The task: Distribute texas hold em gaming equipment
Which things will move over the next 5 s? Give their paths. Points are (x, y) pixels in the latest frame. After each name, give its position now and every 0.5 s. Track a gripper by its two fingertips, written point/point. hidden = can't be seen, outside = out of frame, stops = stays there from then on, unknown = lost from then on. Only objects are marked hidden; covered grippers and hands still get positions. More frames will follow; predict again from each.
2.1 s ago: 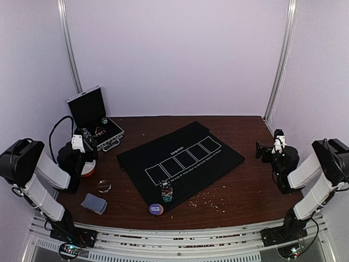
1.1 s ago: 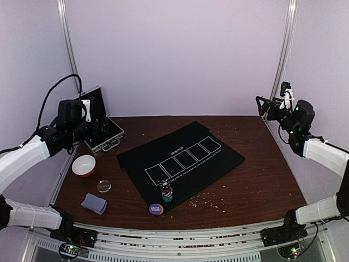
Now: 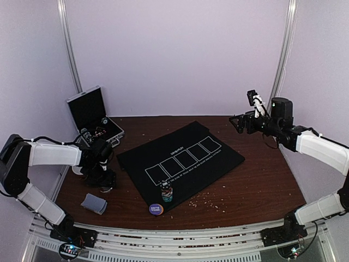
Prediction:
clear round dealer button: (106, 187) (106, 187) (107, 185) (114, 171) (142, 140) (149, 139) (150, 139) (159, 139) (172, 141) stops
left gripper: (111, 188)/(103, 186) (110, 188)/(104, 186) (110, 186)/(106, 184) (117, 171)/(113, 168) (141, 145)/(140, 140) (148, 142)/(147, 139) (148, 143)/(147, 137) (145, 146)/(145, 137) (139, 152)/(141, 142) (135, 168)/(138, 156) (136, 191)/(139, 180)
right gripper: (239, 133)/(229, 118) (237, 134)/(227, 119) (236, 132)/(225, 117) (225, 125)/(214, 111) (179, 131)/(171, 123) (153, 140)/(148, 133) (150, 140)/(148, 135) (161, 140)/(159, 137) (176, 139)/(174, 135) (179, 133)/(176, 128) (193, 123)/(187, 116)

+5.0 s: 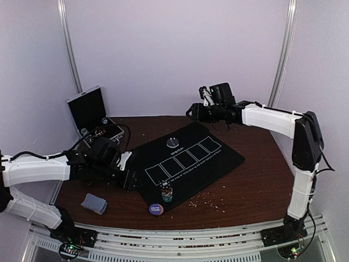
purple small blind button: (156, 209) (156, 209) (156, 209) (156, 209) (157, 210) (154, 209) (144, 181) (156, 142) (162, 138) (168, 136) (208, 129)
left gripper: (135, 189)/(139, 178) (146, 206)/(148, 199) (150, 210)/(152, 203) (151, 210)/(152, 205) (152, 211)/(153, 206) (150, 210)/(150, 207) (140, 183)/(140, 181) (151, 146)/(151, 143) (157, 142)/(157, 139) (157, 144)/(158, 139) (154, 155)/(158, 148)
right gripper: (191, 120)/(186, 113) (208, 151)/(199, 143) (199, 201)/(191, 195) (193, 209)/(185, 203) (186, 216)/(179, 210) (185, 216)/(178, 210) (182, 206)/(175, 201) (180, 150)/(174, 145) (172, 140)/(169, 136) (174, 136)/(172, 134) (213, 130)/(211, 128)

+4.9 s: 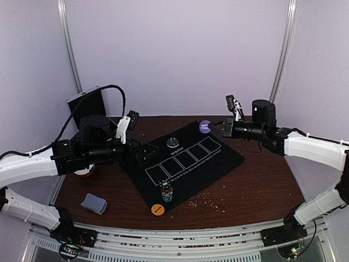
purple small blind button: (205, 127) (234, 153) (231, 156) stops
left gripper: (155, 153)/(159, 147) (148, 167)/(153, 161) (144, 176)/(149, 169) (150, 209)/(156, 201) (154, 225)/(161, 218) (155, 220)/(160, 212) (156, 219)/(161, 211) (154, 218)/(159, 210) stops
right gripper: (210, 128)/(209, 125) (237, 154)/(235, 151) (235, 156)/(233, 153) (240, 150)/(237, 147) (245, 147)/(240, 143) (245, 150)/(240, 145) (244, 150)/(240, 146) stops

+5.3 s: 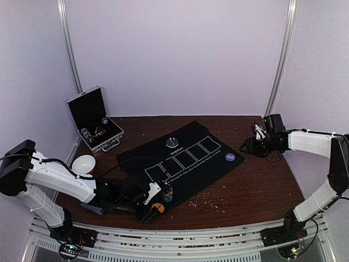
left gripper: (153, 217)/(157, 209) (151, 215)/(156, 207) (145, 202)/(151, 194) (136, 181)/(141, 170) (134, 178)/(138, 165) (133, 180)/(138, 166) stops
right gripper: (243, 153)/(239, 149) (242, 153)/(238, 149) (223, 155)/(215, 147) (186, 173)/(175, 163) (173, 188)/(162, 181) (171, 196)/(160, 191) (171, 195)/(161, 191) (171, 195)/(162, 191) (171, 191)/(162, 187) (195, 176)/(186, 171) (227, 161)/(219, 156)

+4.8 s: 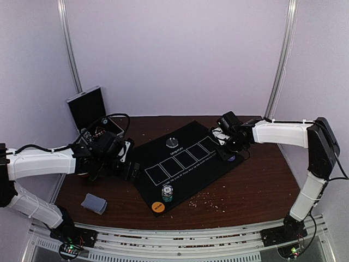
left gripper: (133, 181)/(137, 167) (132, 182)/(137, 168) (132, 182)/(137, 168) (132, 182)/(137, 168) (132, 182)/(137, 168) (131, 181)/(136, 167) (111, 180)/(113, 164) (98, 192)/(105, 175) (89, 205)/(102, 189) (85, 213)/(101, 198) (88, 213)/(101, 199)
right gripper: (227, 160)/(219, 155) (226, 163)/(218, 158) (226, 166)/(218, 161) (226, 166)/(218, 162) (227, 167)/(217, 162) (220, 154)/(211, 147) (219, 139)/(209, 133) (216, 149)/(206, 141) (213, 158)/(202, 150) (212, 164)/(200, 155) (212, 165)/(200, 156)

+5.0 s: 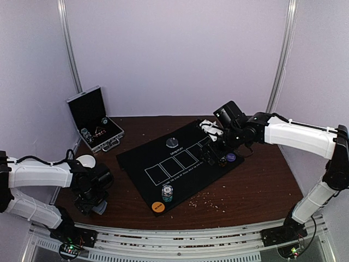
blue deck of playing cards: (95, 204) (105, 198) (115, 195) (117, 195) (116, 195) (120, 176) (129, 156) (139, 153) (147, 152) (147, 157) (148, 156)
left gripper: (87, 213)/(101, 199) (99, 203)/(113, 194) (110, 200)/(124, 195) (114, 200)/(127, 197) (113, 198)/(124, 197) (118, 183)/(127, 176) (127, 166)/(134, 154) (135, 164)/(141, 154) (141, 163)/(146, 154) (141, 167)/(146, 159) (142, 167)/(146, 158)
right gripper: (212, 165)/(200, 156) (212, 166)/(199, 158) (212, 165)/(199, 157) (212, 165)/(199, 156) (211, 164)/(199, 156) (207, 152)/(196, 144) (191, 142)/(183, 136) (168, 148)/(162, 143) (150, 154)/(146, 149) (151, 156)/(147, 152) (151, 154)/(148, 151)

